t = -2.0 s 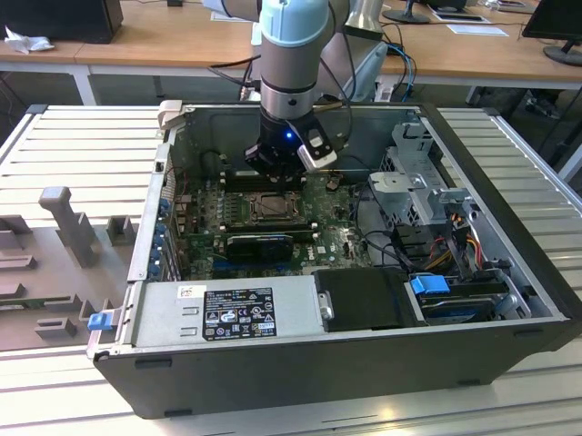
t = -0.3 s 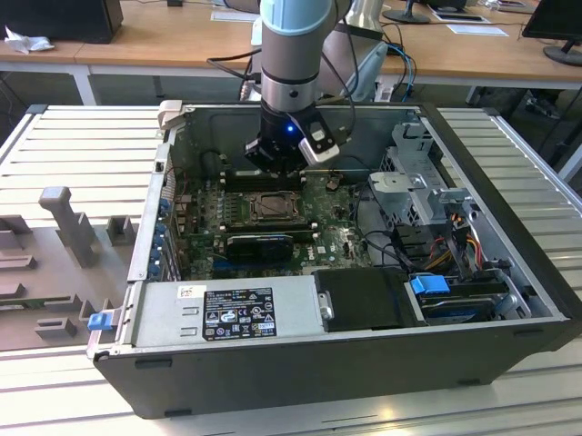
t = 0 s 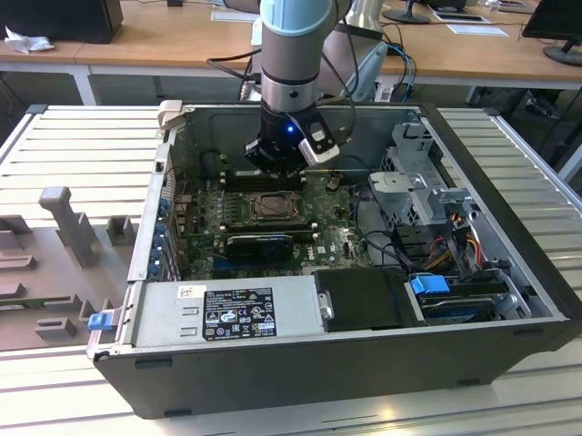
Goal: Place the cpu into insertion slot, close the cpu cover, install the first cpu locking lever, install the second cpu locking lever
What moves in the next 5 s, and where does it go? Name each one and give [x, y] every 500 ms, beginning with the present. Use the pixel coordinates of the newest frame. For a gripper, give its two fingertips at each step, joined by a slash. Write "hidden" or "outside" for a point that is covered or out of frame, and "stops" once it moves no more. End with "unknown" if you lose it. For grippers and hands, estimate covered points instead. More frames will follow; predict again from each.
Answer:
gripper: [281, 187]/[281, 187] [281, 185]/[281, 185] [282, 185]/[281, 185] [282, 186]/[281, 186] [282, 184]/[282, 184] [282, 186]/[282, 186] [283, 189]/[282, 189] [283, 190]/[283, 190] [283, 188]/[283, 188] [284, 194]/[284, 194] [285, 199]/[284, 199]

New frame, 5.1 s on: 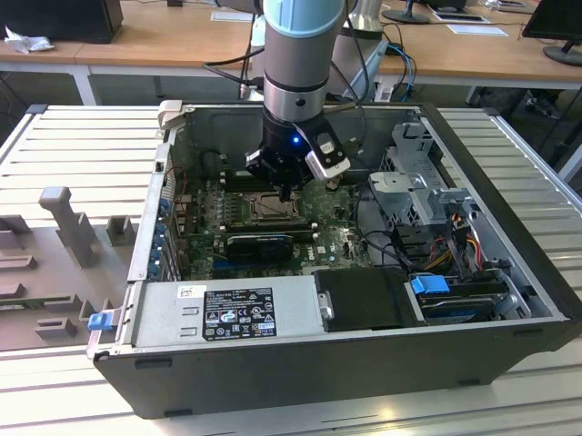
gripper: [285, 199]/[284, 199] [285, 202]/[285, 202] [286, 208]/[286, 208] [285, 209]/[285, 209] [270, 214]/[269, 214] [267, 219]/[267, 219] [261, 220]/[261, 220] [257, 219]/[257, 219] [253, 219]/[253, 219] [252, 222]/[252, 222] [250, 223]/[249, 223]

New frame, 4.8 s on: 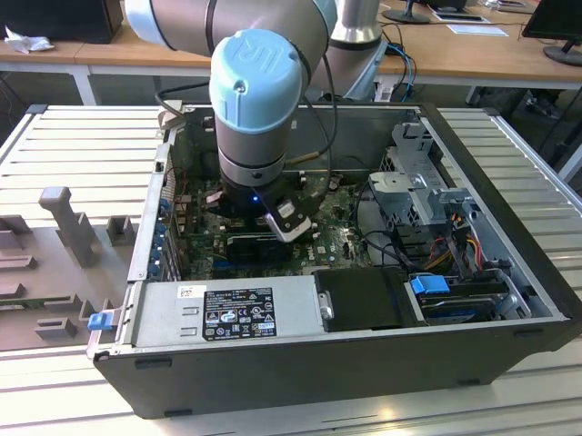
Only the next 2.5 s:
gripper: [250, 223]/[250, 223] [250, 222]/[249, 222] [248, 218]/[248, 218] [245, 219]/[244, 219] [245, 216]/[244, 216] [244, 207]/[244, 207]

